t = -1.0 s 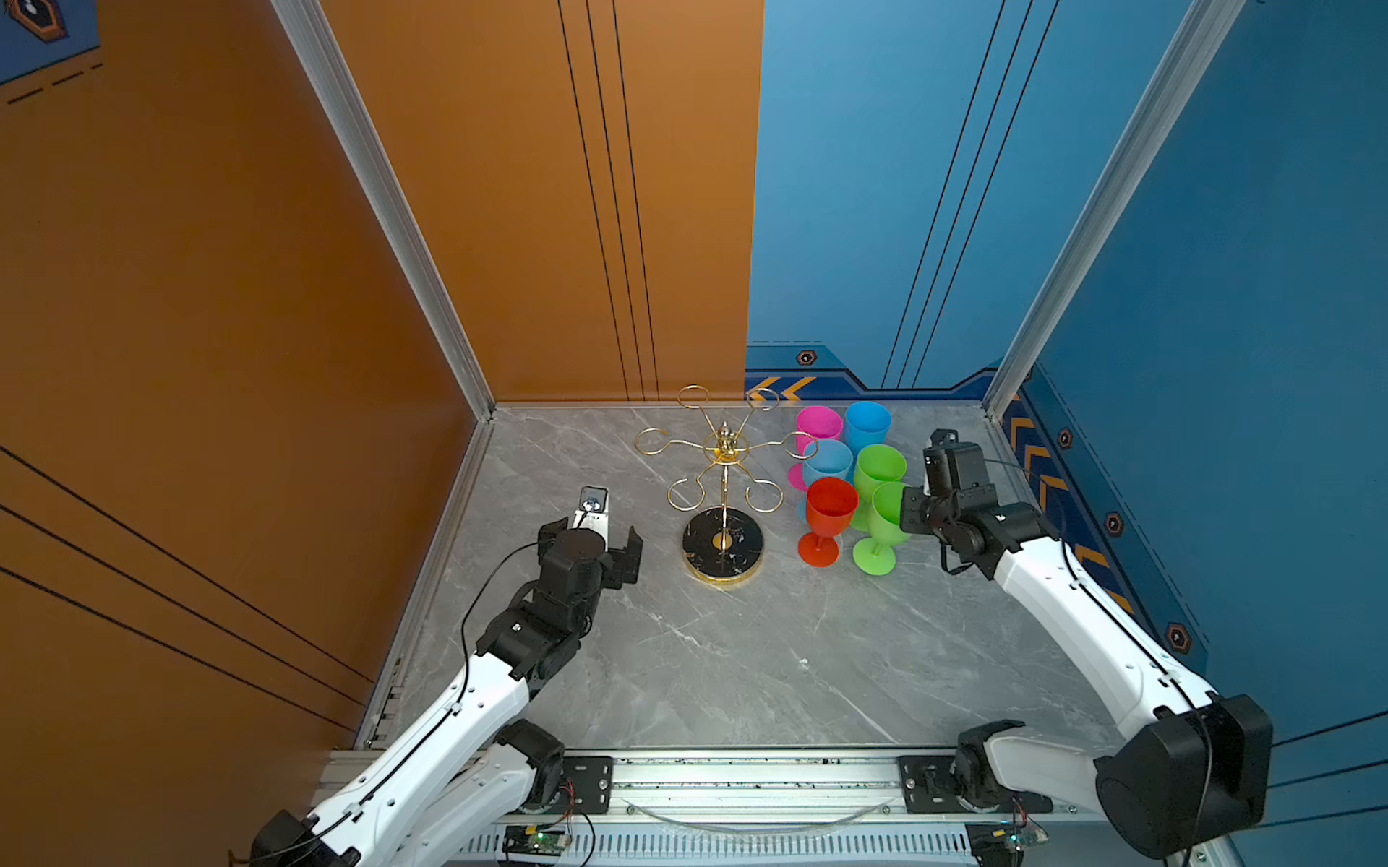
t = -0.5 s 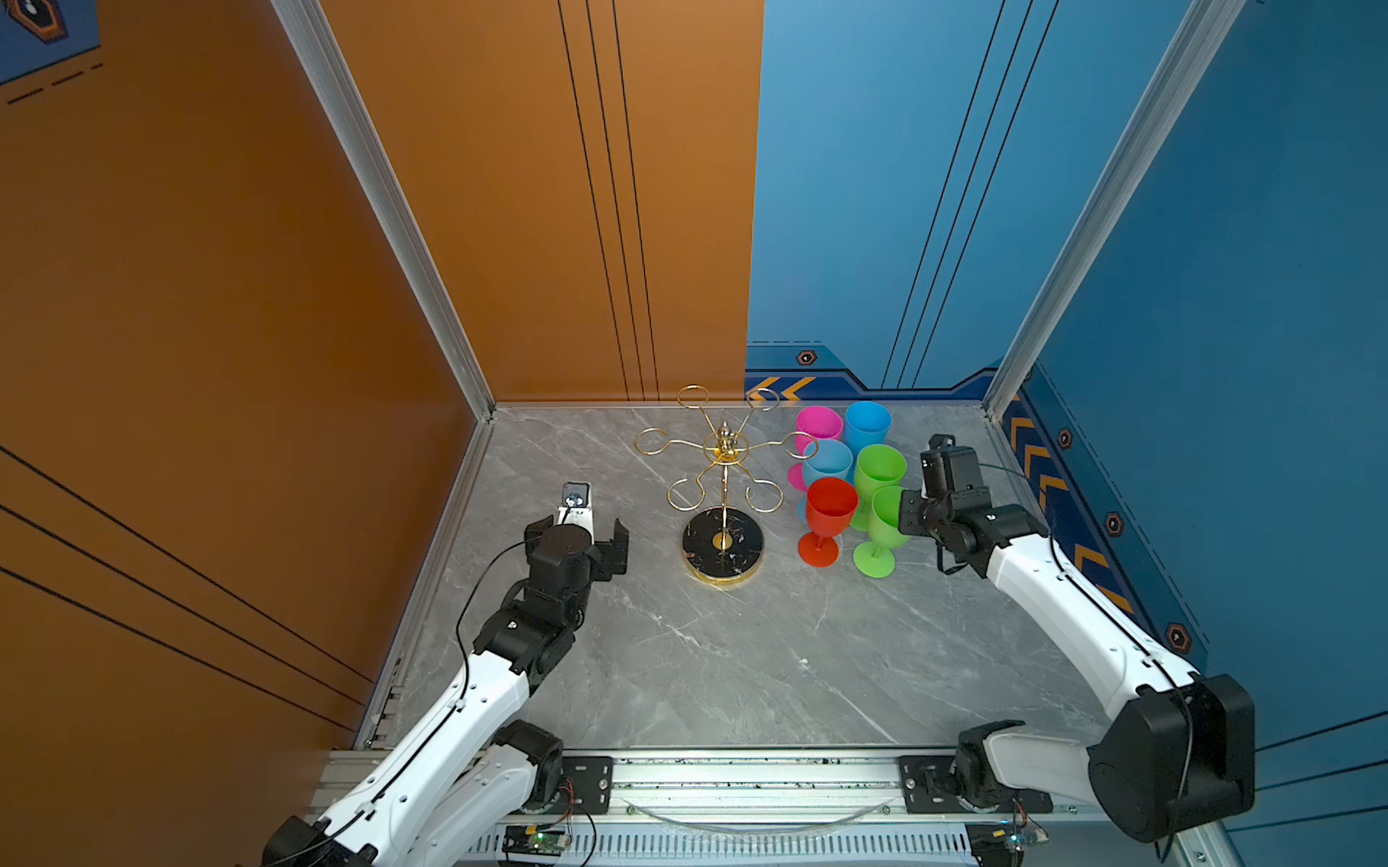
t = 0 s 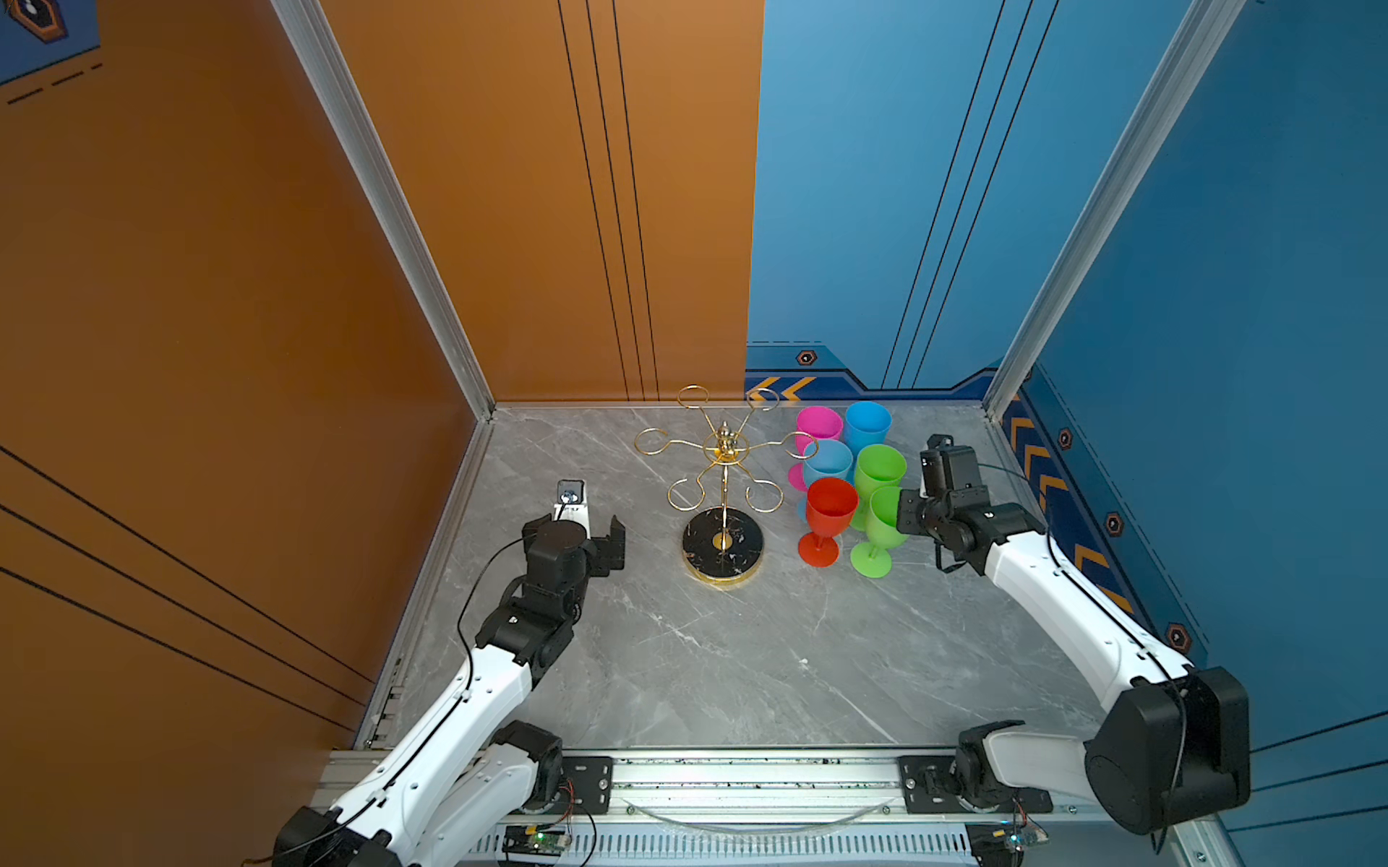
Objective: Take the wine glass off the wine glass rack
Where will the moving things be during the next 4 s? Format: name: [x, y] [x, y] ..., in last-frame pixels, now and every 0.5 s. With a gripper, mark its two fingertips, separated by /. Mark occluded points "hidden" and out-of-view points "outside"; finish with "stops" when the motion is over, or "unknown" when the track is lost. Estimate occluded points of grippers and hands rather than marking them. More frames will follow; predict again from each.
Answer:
robot's left gripper: [552, 517]/[612, 519] [551, 516]/[611, 518] [548, 513]/[608, 514] [539, 516]/[599, 514] [520, 522]/[579, 515] [530, 522]/[586, 518] [545, 519]/[599, 519] [555, 524]/[607, 526] [545, 522]/[597, 521]
robot's right gripper: [918, 506]/[919, 506] [914, 505]/[918, 506] [910, 505]/[920, 506] [915, 500]/[932, 502] [937, 496]/[959, 501] [947, 491]/[977, 500] [930, 506]/[966, 517] [922, 515]/[965, 527] [906, 518]/[953, 525]

